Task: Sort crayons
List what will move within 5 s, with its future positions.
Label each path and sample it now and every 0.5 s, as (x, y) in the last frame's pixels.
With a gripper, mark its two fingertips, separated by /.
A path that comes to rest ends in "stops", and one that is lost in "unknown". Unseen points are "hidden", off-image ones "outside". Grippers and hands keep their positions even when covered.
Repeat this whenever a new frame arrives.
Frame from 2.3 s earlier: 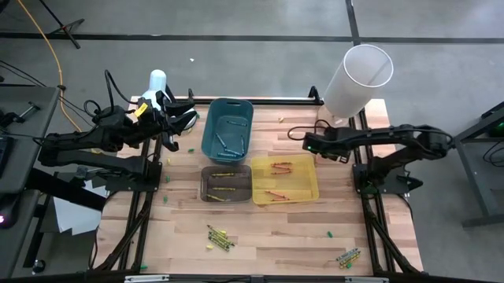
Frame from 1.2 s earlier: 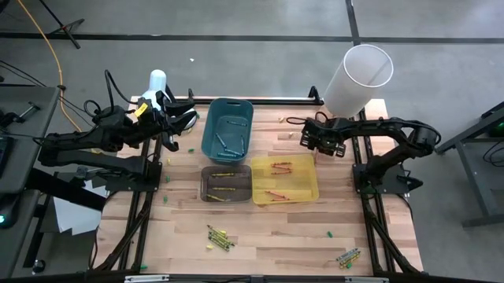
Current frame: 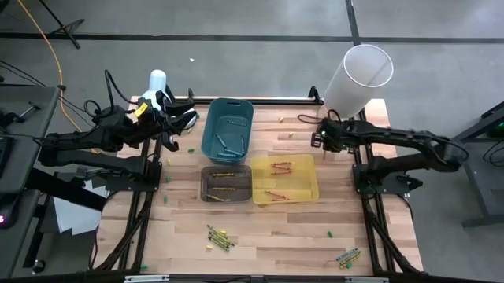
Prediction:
red crayon: (324, 152) (298, 134) (289, 143) (282, 171) hidden hidden hidden hidden (289, 183) stops
robot's right gripper: (325, 147)/(325, 147) (298, 128)/(298, 128) (287, 133)/(287, 133) (283, 174)/(283, 174) (282, 182)/(282, 182) (283, 182)/(283, 182) (284, 183)/(284, 182) (282, 182)/(282, 172) (304, 173)/(307, 163) stops

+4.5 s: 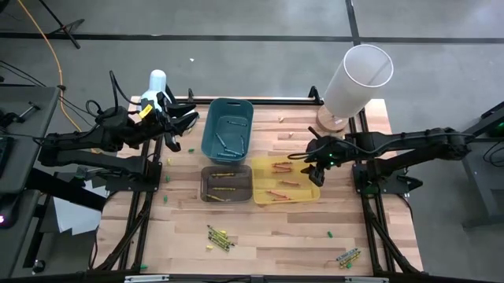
teal bin: (228, 130) (228, 130) (228, 130) (228, 130) (228, 130) (228, 130) (228, 130) (225, 132) (222, 135) stops
robot's left gripper: (196, 105)/(198, 112) (197, 106)/(199, 113) (197, 107)/(199, 113) (195, 102)/(197, 107) (195, 102)/(198, 108) (194, 101)/(197, 107) (204, 120)/(205, 121) (213, 148)/(213, 148) (207, 158)/(207, 158) (209, 155)/(209, 155) (223, 120)/(223, 120)
robot's right gripper: (302, 171)/(305, 162) (301, 171)/(304, 162) (315, 159)/(317, 156) (326, 168)/(326, 168) (316, 172)/(316, 172) (318, 170)/(318, 170) (321, 158)/(321, 158) (318, 158)/(318, 158) (318, 158)/(318, 158) (318, 165)/(318, 165) (317, 174)/(317, 174)

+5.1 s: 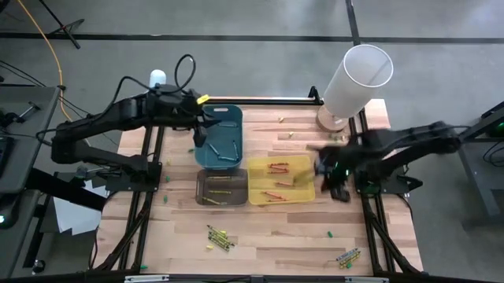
robot's left gripper: (221, 119)/(221, 119) (219, 119)/(219, 119) (219, 119)/(219, 119) (218, 118)/(218, 118) (218, 118)/(218, 118) (218, 118)/(218, 118) (218, 118)/(218, 118) (213, 106)/(213, 106) (209, 102)/(209, 102) (210, 92)/(210, 92) (194, 89)/(194, 89)
robot's right gripper: (322, 191)/(322, 189) (351, 252)/(347, 242) (349, 258)/(345, 249) (345, 253)/(343, 243) (345, 241)/(344, 232) (345, 236)/(345, 231) (346, 236)/(346, 235) (342, 232)/(342, 232) (283, 182)/(283, 182) (225, 143)/(225, 143) (220, 140)/(220, 140)

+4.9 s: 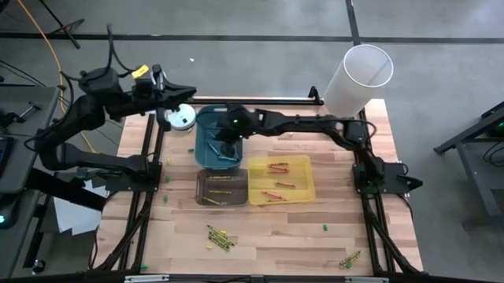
robot's left gripper: (196, 89)/(196, 89) (193, 91)/(193, 91) (194, 92)/(194, 92) (194, 93)/(194, 93) (195, 95)/(195, 95) stops
robot's right gripper: (216, 138)/(216, 138) (224, 147)/(224, 147) (220, 150)/(222, 146) (224, 146)/(225, 139) (262, 158)/(262, 152) (296, 186)/(297, 179) (313, 217)/(311, 210) (350, 257)/(346, 248) (350, 261)/(346, 252) (346, 258)/(343, 250) (343, 247)/(341, 238)

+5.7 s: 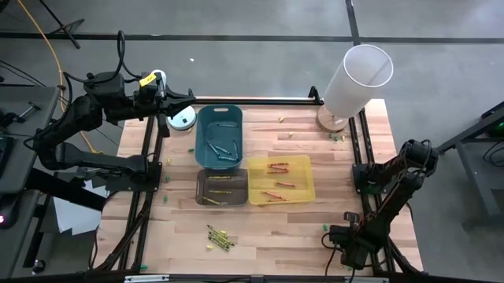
robot's right gripper: (342, 239)/(342, 239) (341, 240)/(341, 240) (341, 241)/(341, 241) (324, 225)/(324, 225) (276, 187)/(276, 187) (241, 221)/(241, 221) (203, 243)/(203, 243) (209, 246)/(209, 246) (211, 241)/(211, 240) (210, 241)/(212, 238) (215, 237)/(216, 231)

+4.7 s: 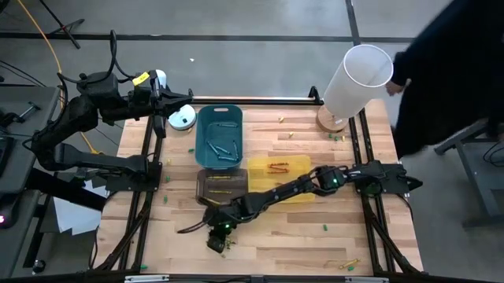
robot's left gripper: (192, 97)/(192, 97) (190, 97)/(190, 97) (196, 97)/(196, 97) (201, 92)/(201, 92) (208, 92)/(208, 92) (206, 93)/(206, 93) (211, 101)/(211, 101) (228, 113)/(228, 113) (233, 115)/(233, 115) (229, 106)/(229, 106) (205, 95)/(205, 95)
robot's right gripper: (209, 241)/(211, 237) (232, 230)/(232, 224) (247, 235)/(247, 234) (289, 230)/(289, 230) (313, 237)/(313, 237) (325, 271)/(322, 261) (338, 281)/(337, 270) (344, 273)/(342, 261) (343, 271)/(341, 259) (341, 256)/(341, 255) (340, 251)/(340, 251)

